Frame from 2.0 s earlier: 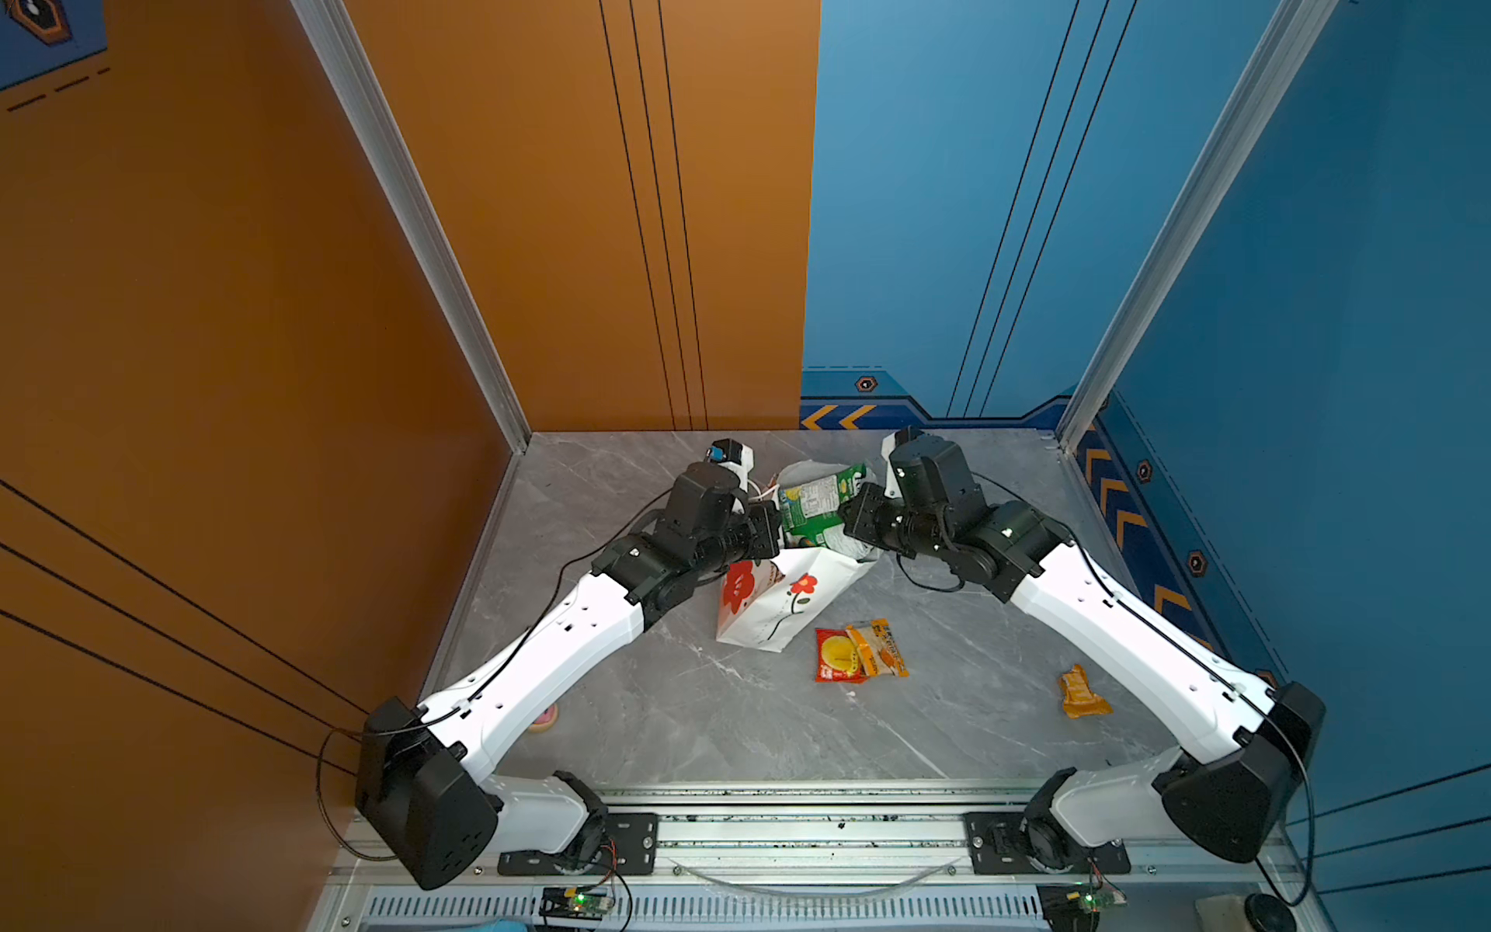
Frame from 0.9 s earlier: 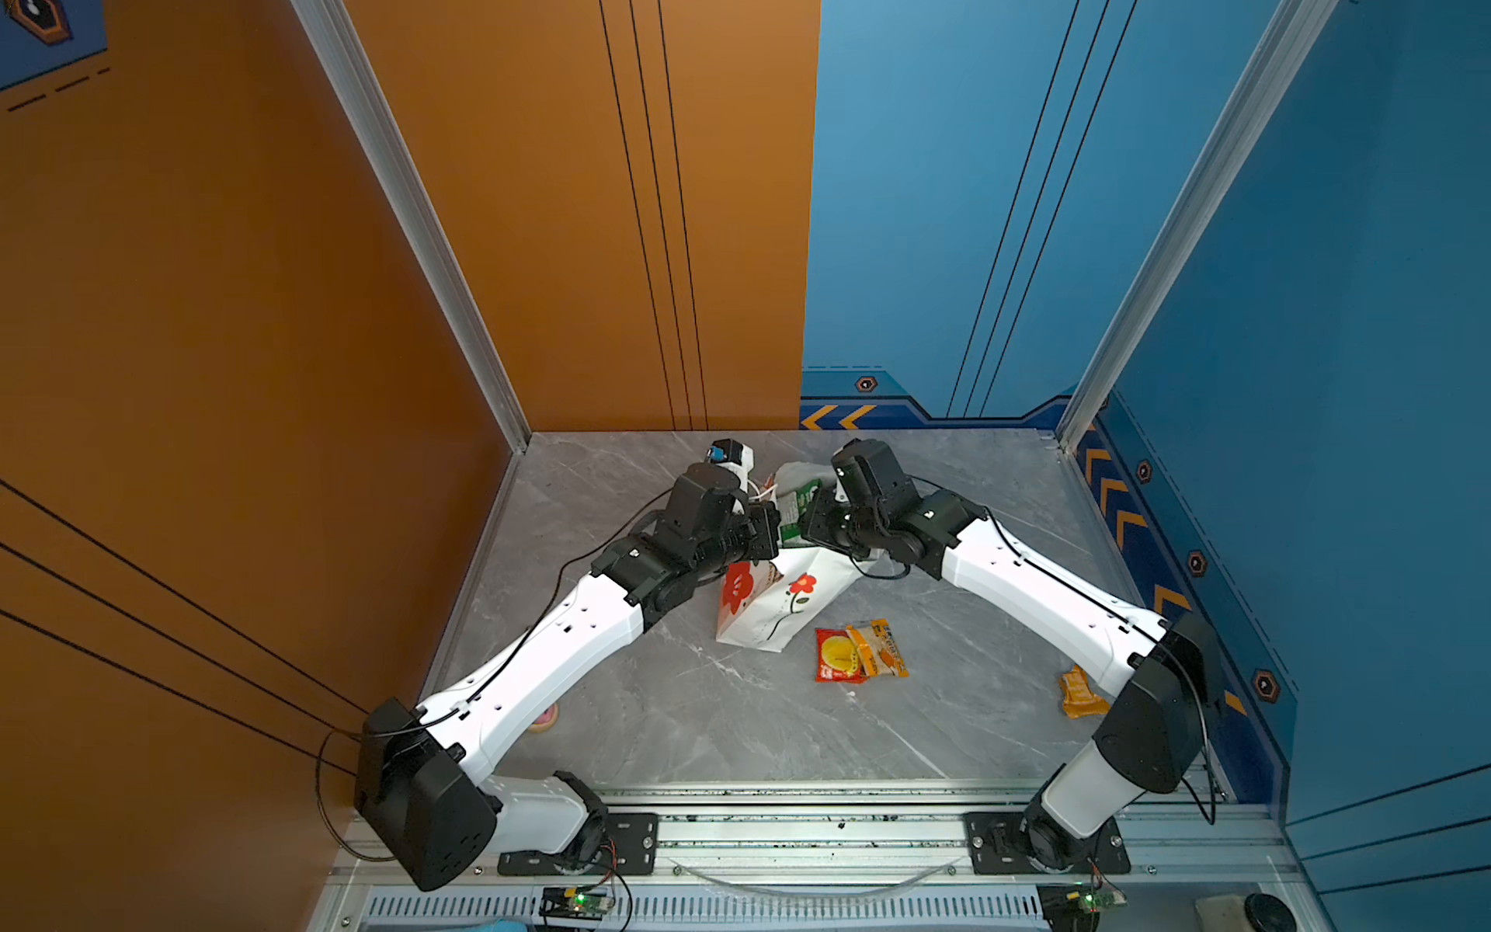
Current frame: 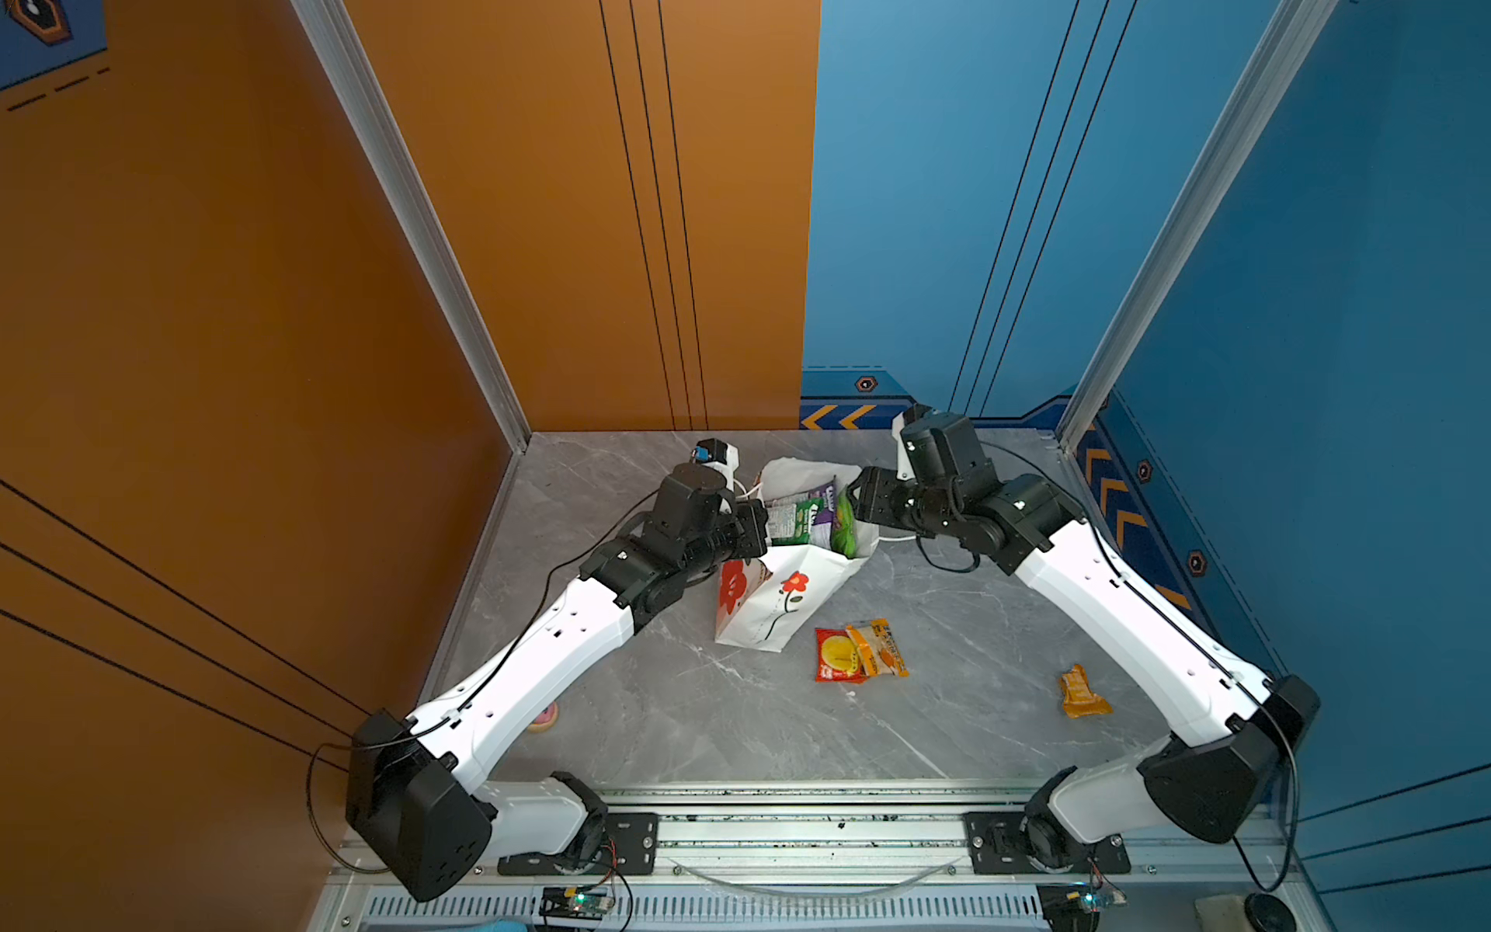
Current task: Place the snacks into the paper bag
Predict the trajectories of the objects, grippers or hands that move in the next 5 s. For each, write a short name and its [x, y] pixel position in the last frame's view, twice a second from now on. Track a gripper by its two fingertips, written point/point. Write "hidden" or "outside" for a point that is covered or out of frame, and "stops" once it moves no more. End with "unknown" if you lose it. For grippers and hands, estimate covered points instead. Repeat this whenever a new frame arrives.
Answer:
robot's right gripper: [850, 492]/[886, 498] [868, 523]/[911, 529] [858, 538]/[867, 539] [847, 526]/[848, 526] [843, 515]/[845, 515] [839, 508]/[858, 510] [893, 483]/[923, 490] [972, 534]/[1011, 556] [947, 617]/[986, 640] [910, 648]/[943, 663] [888, 662]/[915, 668]

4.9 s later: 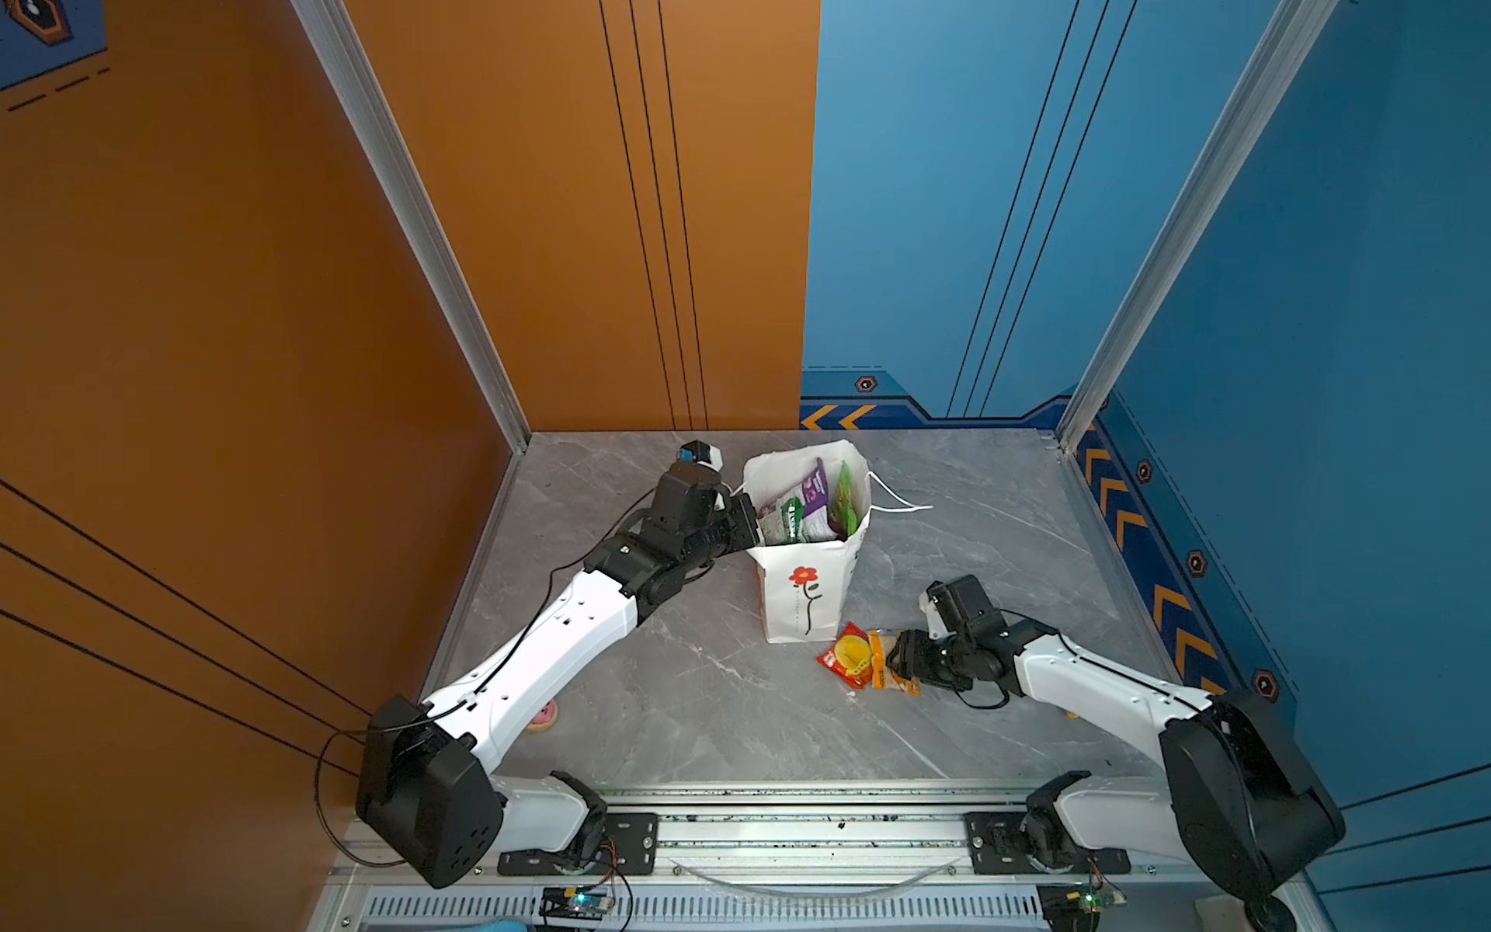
long orange snack packet: [892, 662] [892, 659] [906, 657] [944, 608] [966, 530] [923, 455] [853, 471] [818, 486] [798, 504] [787, 515] [790, 517]
robot's right gripper: [888, 663]/[919, 671] [895, 661]/[905, 664] [910, 657]/[912, 658] [941, 621]/[943, 622] [995, 521]/[997, 522] [922, 457]/[923, 457] [850, 466]/[852, 466] [831, 480]/[833, 480] [810, 502]/[812, 502] [799, 510]/[803, 509] [792, 510]/[813, 507]

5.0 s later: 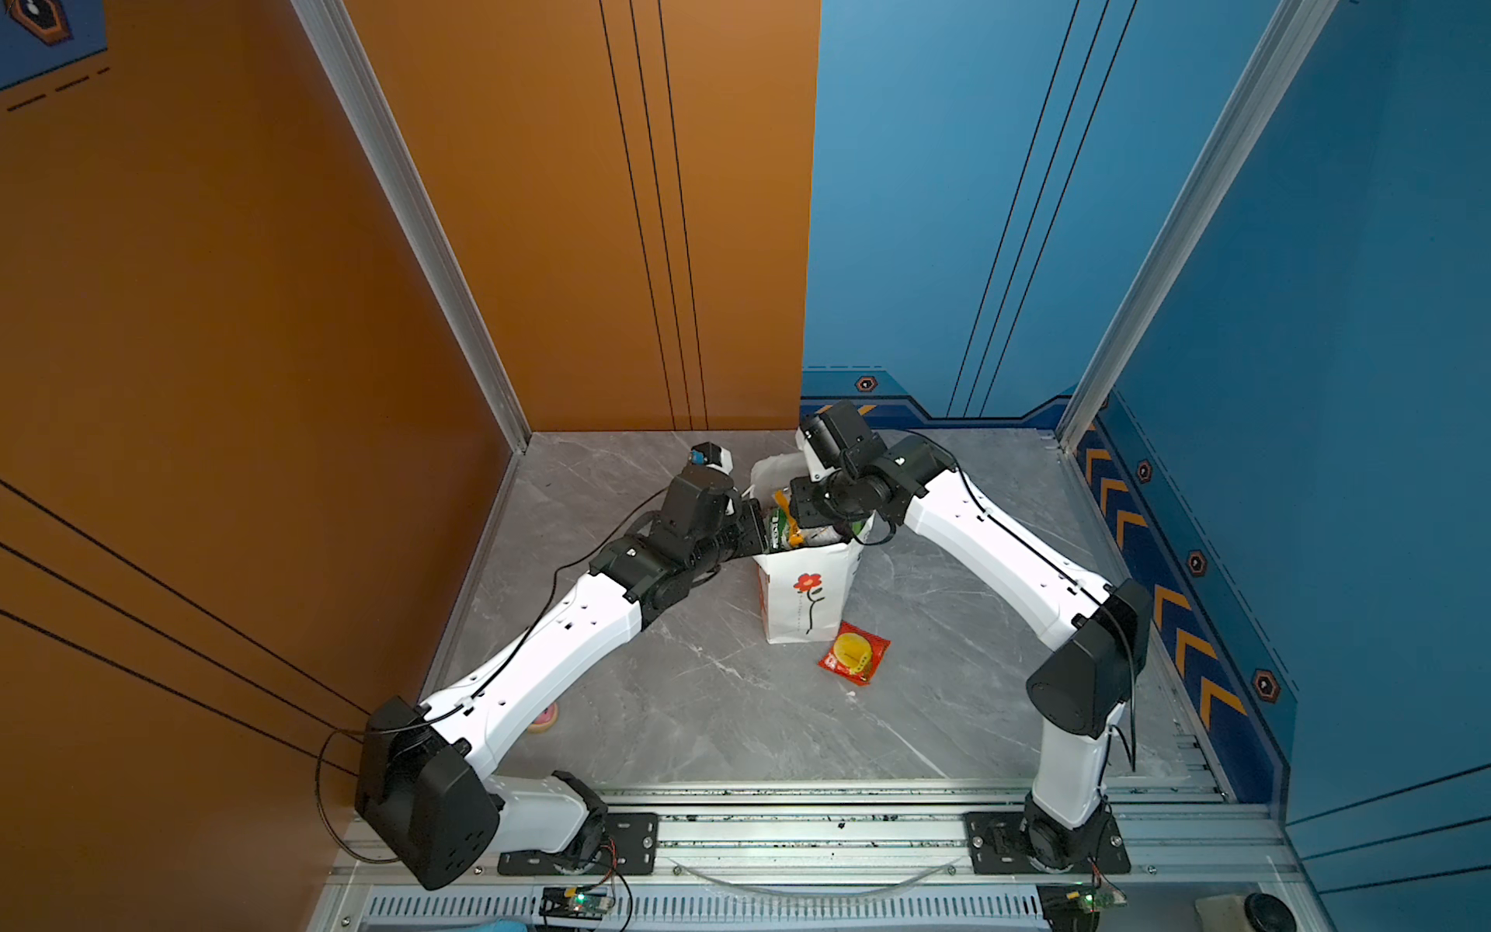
red and yellow snack packet: [853, 652] [853, 652] [853, 652] [853, 652] [853, 652] [853, 652] [851, 652] [844, 650] [845, 648] [876, 638] [935, 616]
robot's right gripper: [792, 510]/[813, 507] [827, 483]/[862, 479] [922, 523]/[959, 524] [969, 591]/[1002, 608] [927, 640]/[955, 663] [891, 648]/[917, 669] [862, 657]/[886, 673] [845, 654]/[857, 663] [847, 655]/[849, 657] [880, 645]/[882, 647] [946, 626]/[948, 628]

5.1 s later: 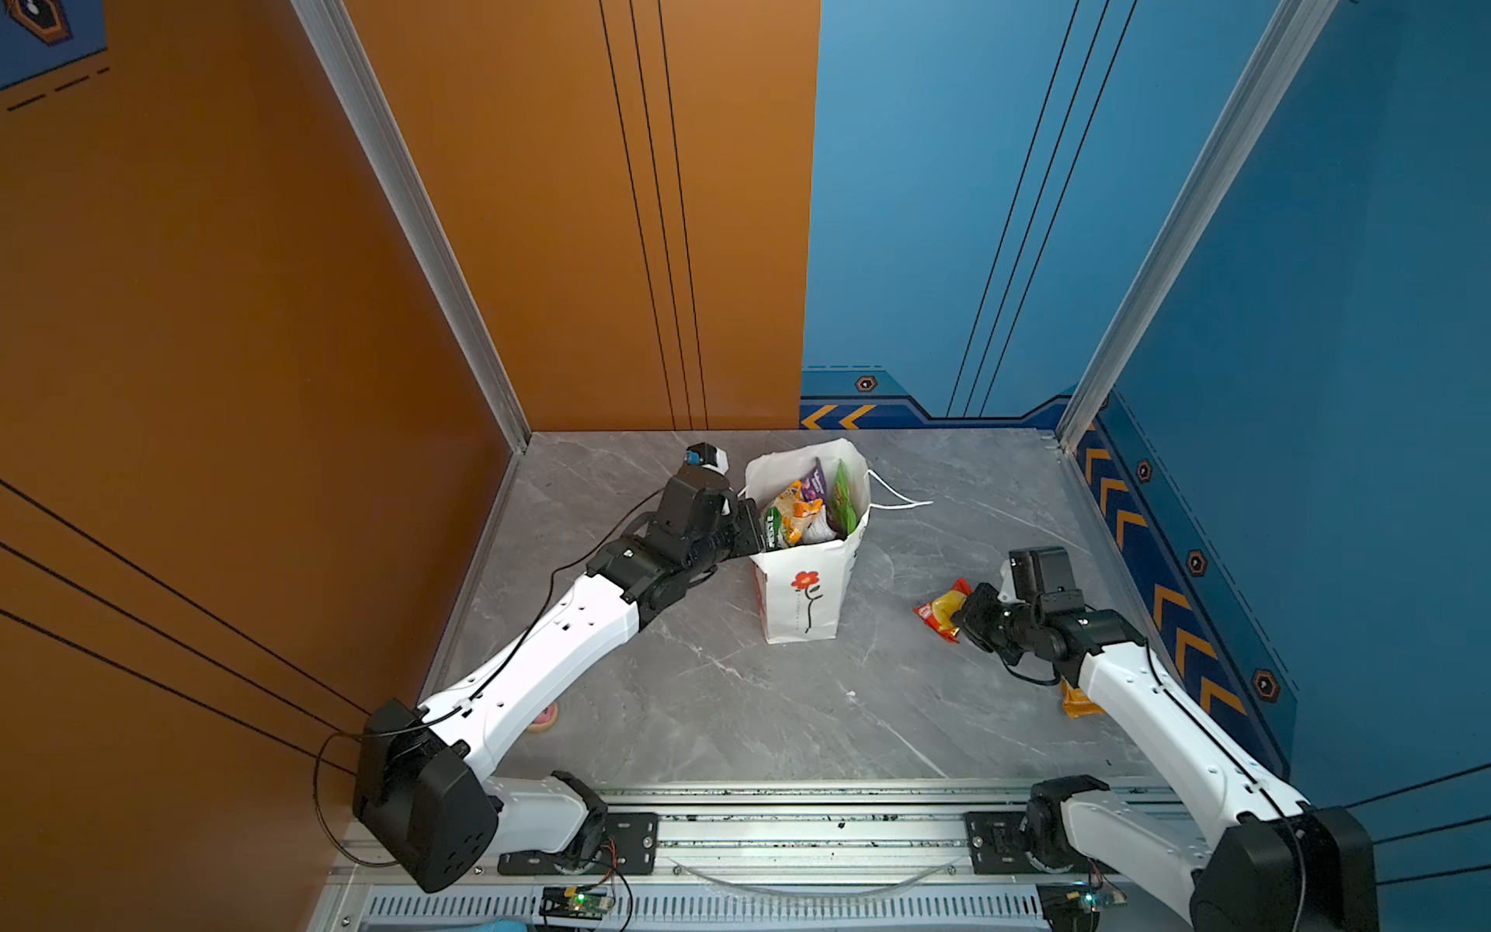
red and yellow snack packet: [948, 610] [983, 544] [981, 470] [885, 460] [828, 476] [817, 487] [814, 495] [819, 513] [825, 529] stops
robot's right gripper: [955, 618]/[956, 619] [992, 551]/[993, 552] [994, 477]/[995, 479] [893, 460]/[894, 461] [833, 485]/[834, 486] [826, 492]/[828, 493] [813, 500]/[832, 501] [824, 486]/[852, 487] [861, 487]/[895, 489] [975, 531]/[1015, 544] [1036, 601]/[1100, 641]

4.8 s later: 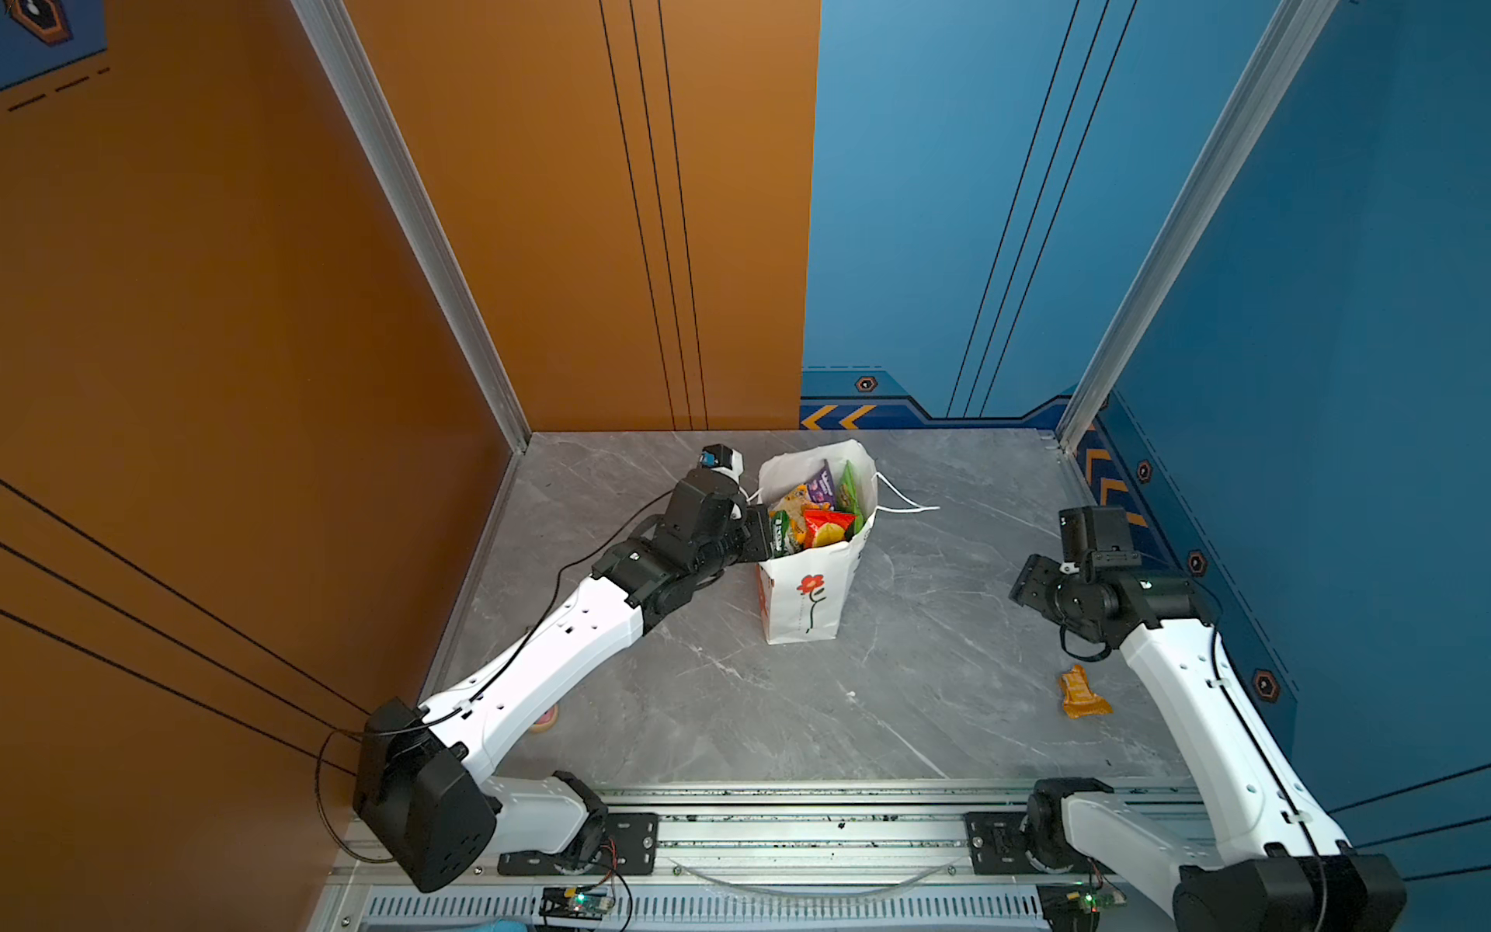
small orange snack packet: [1083, 692] [1083, 692] [1082, 693] [1081, 694] hidden [1037, 634] [1037, 634] [1032, 636] [1023, 645] stops
robot's right gripper: [1020, 585]/[1069, 610] [1071, 630]/[1129, 682] [1073, 670]/[1120, 728] [1030, 654]/[1075, 702] [988, 629]/[1031, 662] [1020, 609]/[1072, 649] [1006, 596]/[1058, 633] [994, 607]/[1038, 635] [990, 621]/[1029, 645] stops

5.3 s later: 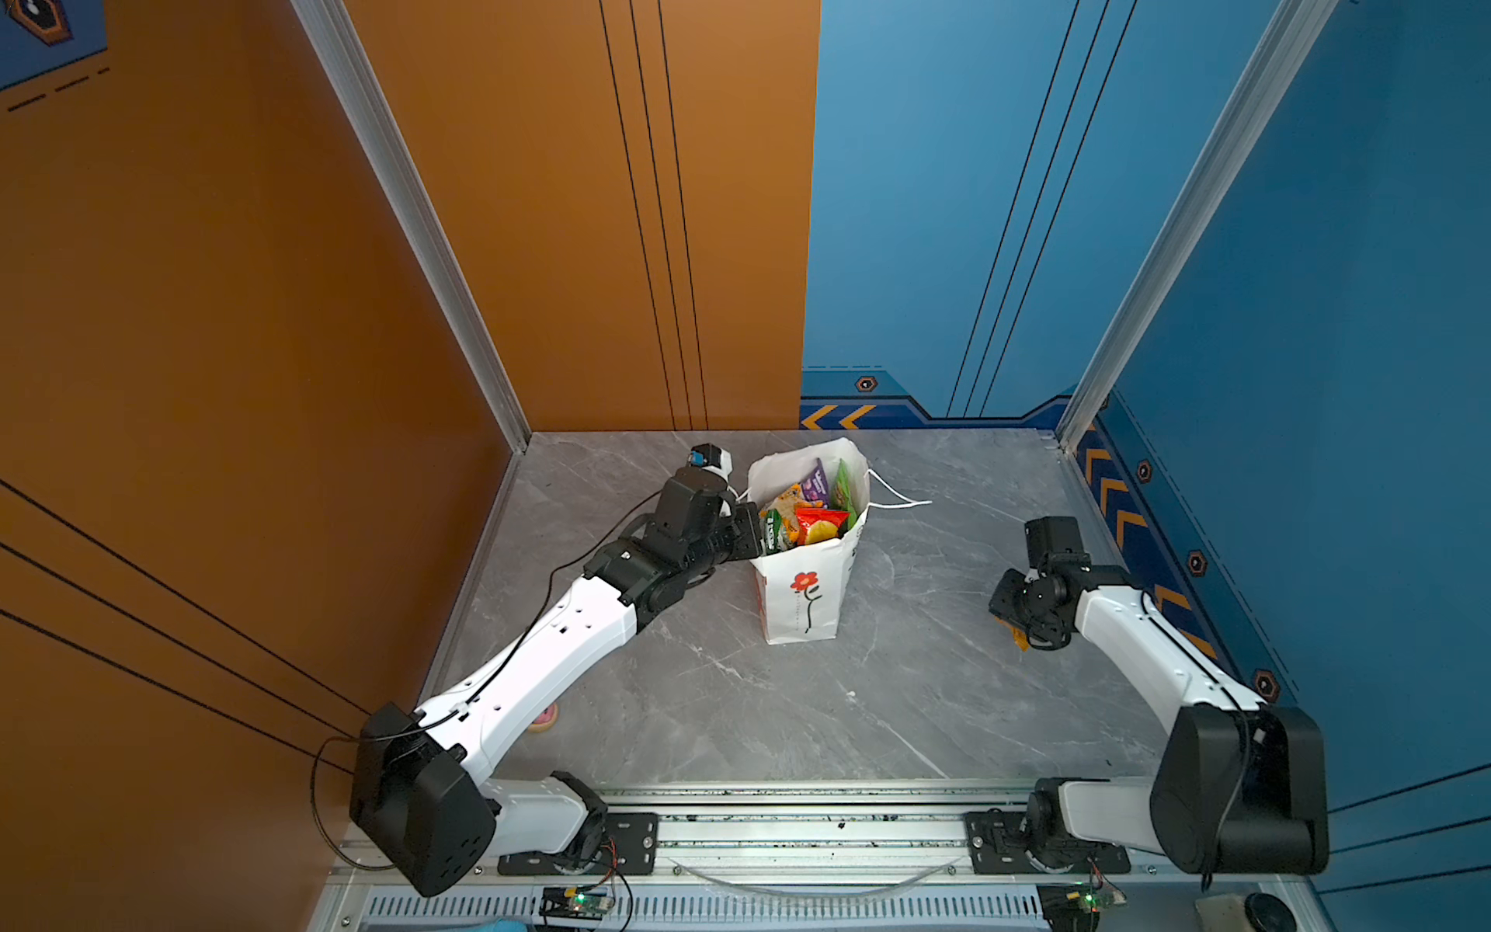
small orange snack packet: [1020, 629] [964, 534] [857, 494] hidden hidden hidden [776, 496] stops
robot's left gripper: [755, 517]/[756, 517] [765, 521]/[766, 521] [772, 524]/[773, 524] [773, 524]/[774, 524] [771, 523]/[772, 523] [770, 523]/[772, 523] [770, 523]/[772, 523] [770, 523]/[771, 522] [772, 522]/[773, 522] [796, 528]/[797, 528] [773, 529]/[775, 528]
robot's right gripper: [997, 605]/[1020, 618] [956, 481]/[982, 490] [832, 476]/[860, 473] [788, 481]/[815, 475] [786, 482]/[811, 476] [770, 488]/[812, 478] [815, 462]/[862, 453] [857, 479]/[902, 473] [852, 495]/[854, 495] [871, 492]/[873, 492] [881, 537]/[883, 536]

